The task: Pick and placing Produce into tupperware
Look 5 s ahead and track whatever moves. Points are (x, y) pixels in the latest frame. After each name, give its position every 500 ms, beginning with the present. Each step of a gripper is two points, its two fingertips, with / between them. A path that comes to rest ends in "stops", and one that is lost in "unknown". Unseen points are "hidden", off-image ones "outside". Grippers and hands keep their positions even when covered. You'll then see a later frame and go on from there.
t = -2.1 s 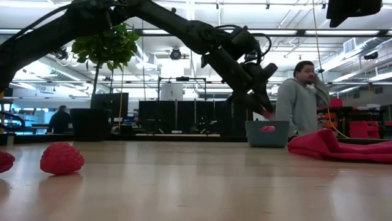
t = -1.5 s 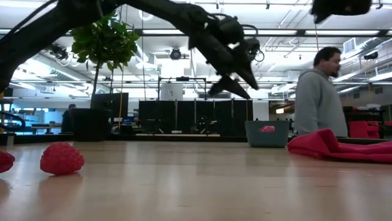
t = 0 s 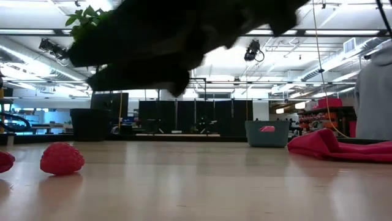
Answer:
red raspberry: (62, 158) (62, 158) (61, 159) (63, 158) (84, 149) (133, 137) (195, 126) (257, 114) hidden hidden hidden
robot's left gripper: outside outside outside outside outside outside outside outside outside outside (38, 19)/outside
robot's right gripper: (83, 55)/(98, 81) (56, 122)/(76, 133) (62, 163)/(82, 162) (69, 164)/(83, 163) (72, 162)/(81, 163) (168, 94)/(171, 99) (254, 75)/(258, 77) (268, 107)/(272, 108) (265, 111)/(272, 113) (243, 73)/(249, 83) (245, 72)/(251, 81)

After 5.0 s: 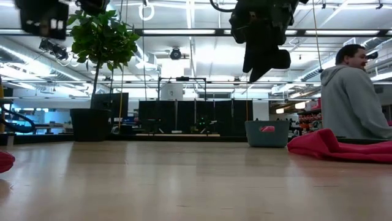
red strawberry: (2, 161) (2, 161) (2, 161) (2, 161) (1, 161) (18, 153) (106, 111) (193, 69) (246, 81) (270, 112) hidden
robot's left gripper: (38, 19)/outside outside outside outside outside outside (14, 170)/(14, 169) (198, 72)/(198, 72) (249, 83)/(249, 83) (277, 114)/(277, 113) (269, 118)/(274, 112)
robot's right gripper: (245, 72)/(251, 81) (242, 75)/(250, 83) (240, 75)/(249, 83) (240, 75)/(249, 83) (241, 76)/(249, 83) (240, 75)/(249, 83) (249, 75)/(257, 83) (348, 64)/(350, 72) (368, 35)/(377, 41) (340, 21)/(347, 30) (339, 20)/(347, 30)

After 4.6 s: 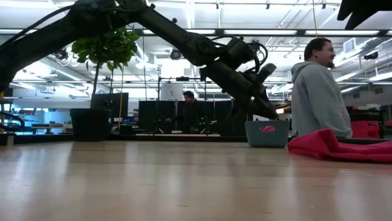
robot's left gripper: (277, 117)/(279, 116) (264, 110)/(269, 102) (236, 3)/outside outside outside outside outside (101, 2)/outside (103, 32)/(104, 26) (103, 65)/(104, 59) (101, 74)/(103, 69)
robot's right gripper: (340, 21)/(348, 30) (343, 18)/(351, 29) outside/(311, 10) outside outside (298, 20)/(295, 36) (298, 21)/(295, 37) (298, 21)/(295, 37) (291, 38)/(289, 52) (289, 40)/(287, 53) (289, 40)/(287, 53)

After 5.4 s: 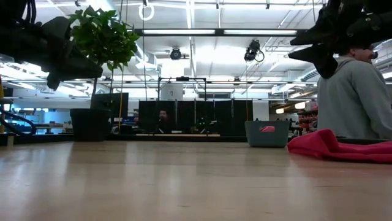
robot's left gripper: (101, 75)/(102, 71) (101, 74)/(102, 72) (103, 68)/(104, 65) (104, 65)/(105, 62) (104, 67)/(104, 63) (103, 66)/(104, 62) (103, 65)/(103, 62) (102, 59)/(102, 55) (99, 50)/(99, 44) stops
robot's right gripper: (289, 42)/(287, 55) (292, 52)/(290, 63) (290, 42)/(287, 54) (289, 29)/(284, 42) (288, 37)/(284, 49) (293, 25)/(288, 38) (304, 62)/(298, 72) (320, 47)/(310, 59) (324, 44)/(312, 57) (324, 44)/(312, 57) (323, 48)/(312, 60)

